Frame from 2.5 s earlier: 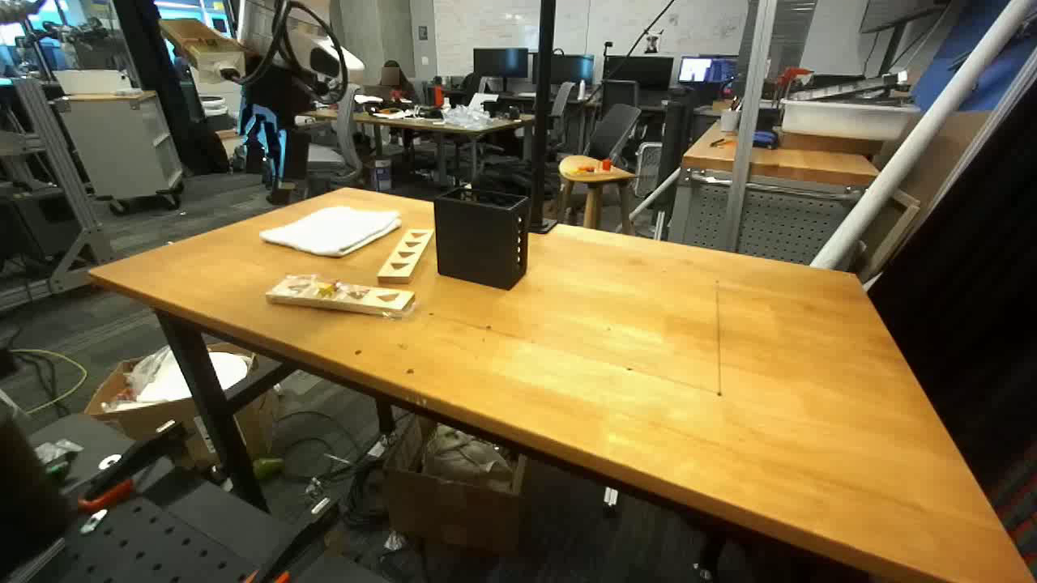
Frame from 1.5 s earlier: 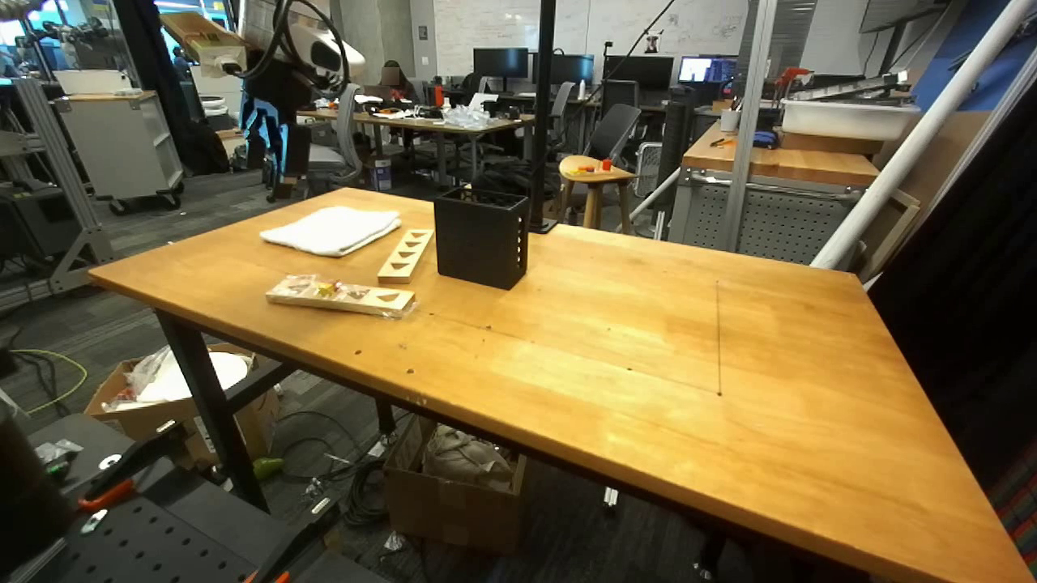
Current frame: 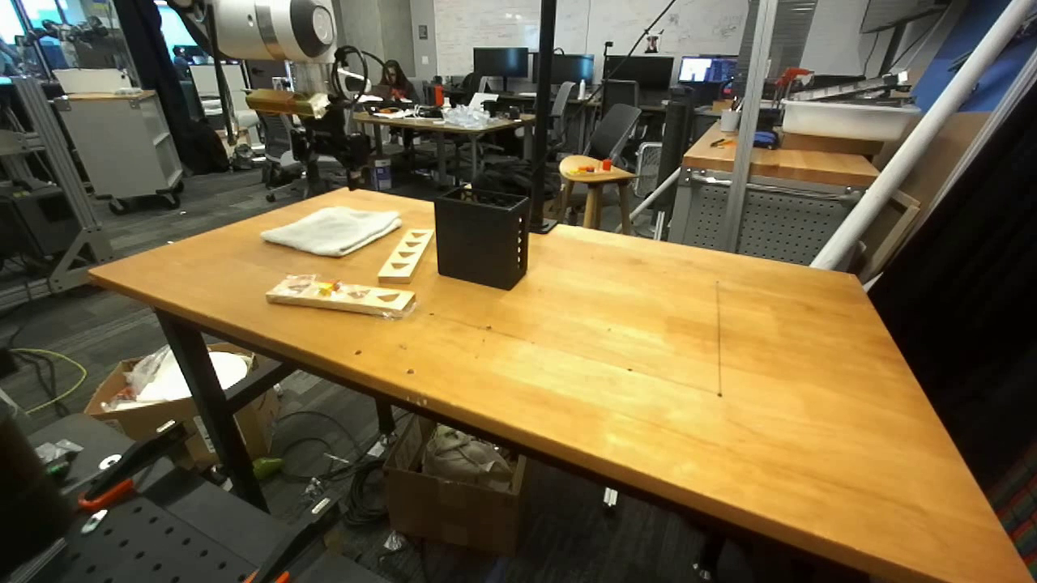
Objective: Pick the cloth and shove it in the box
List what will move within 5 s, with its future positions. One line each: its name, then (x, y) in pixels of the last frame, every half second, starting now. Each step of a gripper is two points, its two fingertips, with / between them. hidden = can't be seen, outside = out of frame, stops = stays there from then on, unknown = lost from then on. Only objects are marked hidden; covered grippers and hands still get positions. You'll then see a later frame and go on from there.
white cloth: (332, 230) (330, 230) (327, 230) (323, 229) (320, 223) (338, 202) (391, 176) (454, 152) (459, 170) (465, 188) (466, 200)
gripper: (353, 190)/(318, 185) (367, 217)/(331, 212) (368, 237)/(335, 232) (347, 237)/(334, 235) (332, 229)/(332, 229) (345, 202)/(344, 202) (399, 164)/(399, 164) (471, 141)/(470, 141) (484, 163)/(484, 163) (477, 195)/(476, 195) (470, 207)/(470, 207)

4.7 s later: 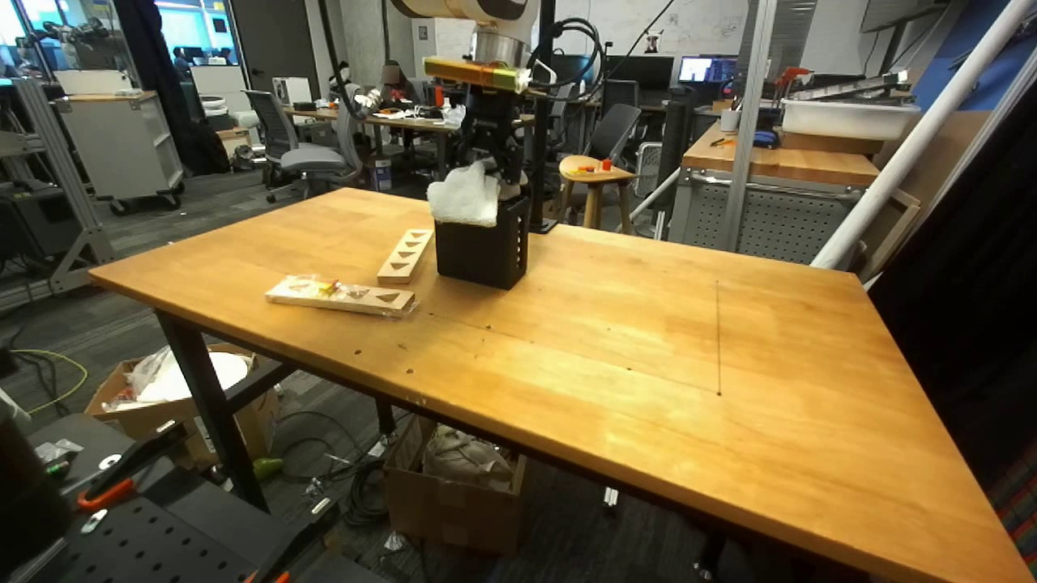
gripper: (477, 200)/(477, 200) (466, 214)/(465, 214) (462, 226)/(462, 226) (471, 227)/(456, 219) (488, 215)/(448, 197) (496, 205)/(449, 188) (507, 175)/(460, 163) (479, 166)/(460, 162) (461, 168)/(460, 168) (462, 184)/(461, 184) (466, 210)/(466, 210)

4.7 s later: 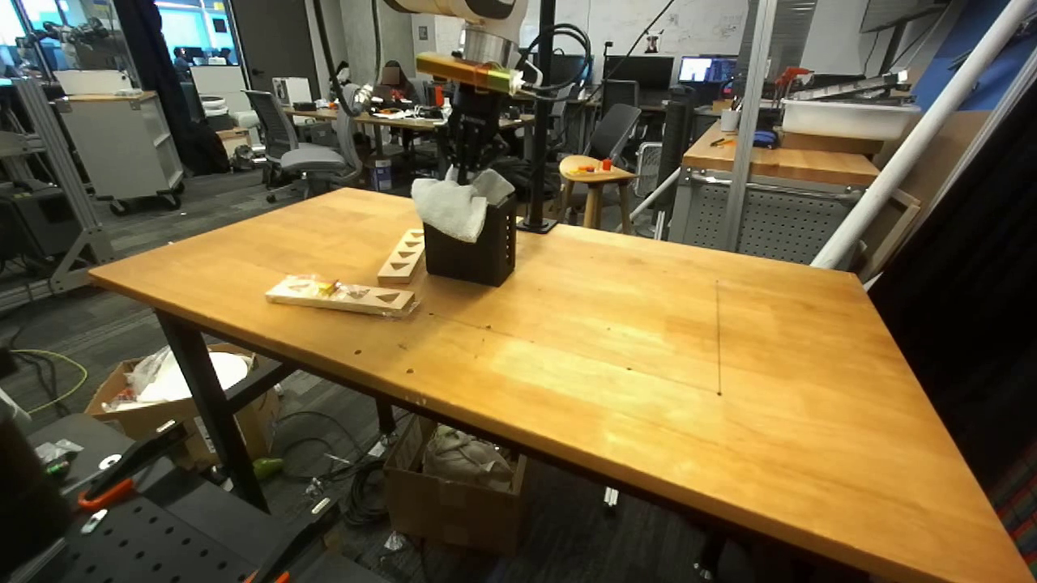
gripper: (463, 195)/(463, 195) (468, 222)/(468, 222) (466, 226)/(465, 225) (470, 220)/(470, 219) (489, 188)/(489, 188) (484, 185)/(483, 185) (469, 195)/(469, 195) (450, 203)/(450, 203) (434, 224)/(433, 224) (444, 222)/(443, 222) (463, 197)/(462, 197)

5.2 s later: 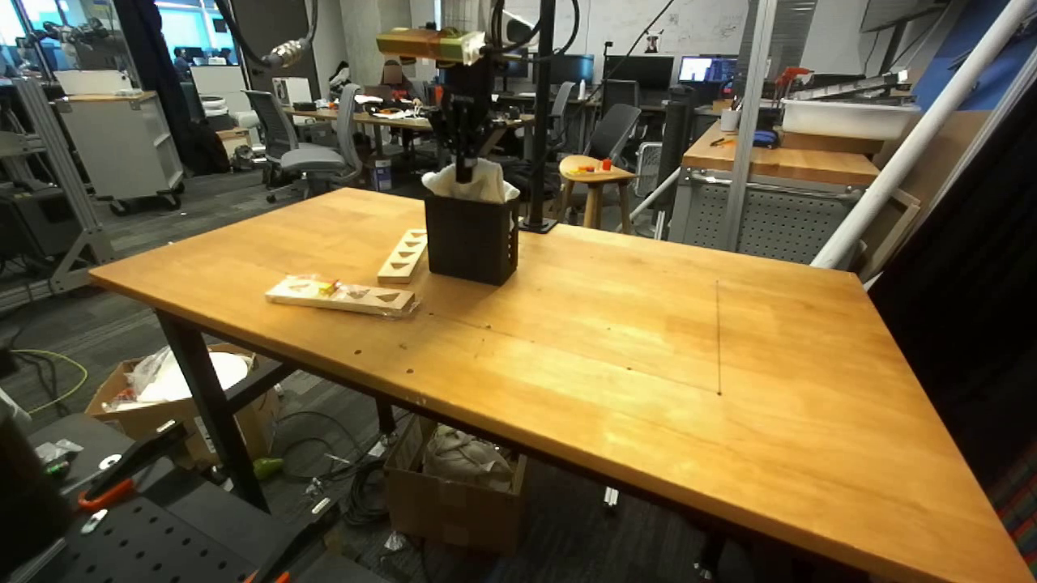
white cloth: (470, 193) (470, 194) (470, 198) (470, 202) (469, 211) (469, 219) stops
gripper: (466, 184)/(465, 184) (463, 188)/(463, 188) (466, 196)/(465, 196) (468, 207)/(468, 207) (454, 251)/(454, 251) (453, 252)/(453, 252) (465, 205)/(465, 205) (467, 182)/(467, 182) (459, 181)/(458, 181) (455, 186)/(454, 186) (457, 192)/(457, 192)

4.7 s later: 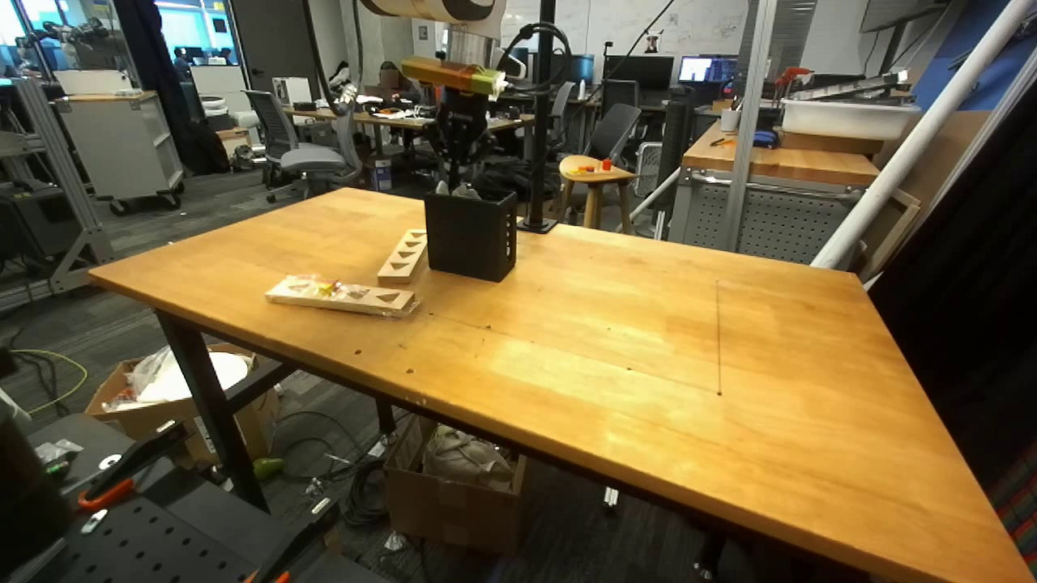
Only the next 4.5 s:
gripper: (456, 188)/(456, 188) (459, 197)/(458, 197) (466, 209)/(465, 208) (469, 218)/(468, 217) (470, 216)/(469, 215) (468, 219)/(467, 218) (465, 228)/(465, 228) (466, 228)/(465, 228) (466, 211)/(465, 211) (473, 182)/(472, 182)

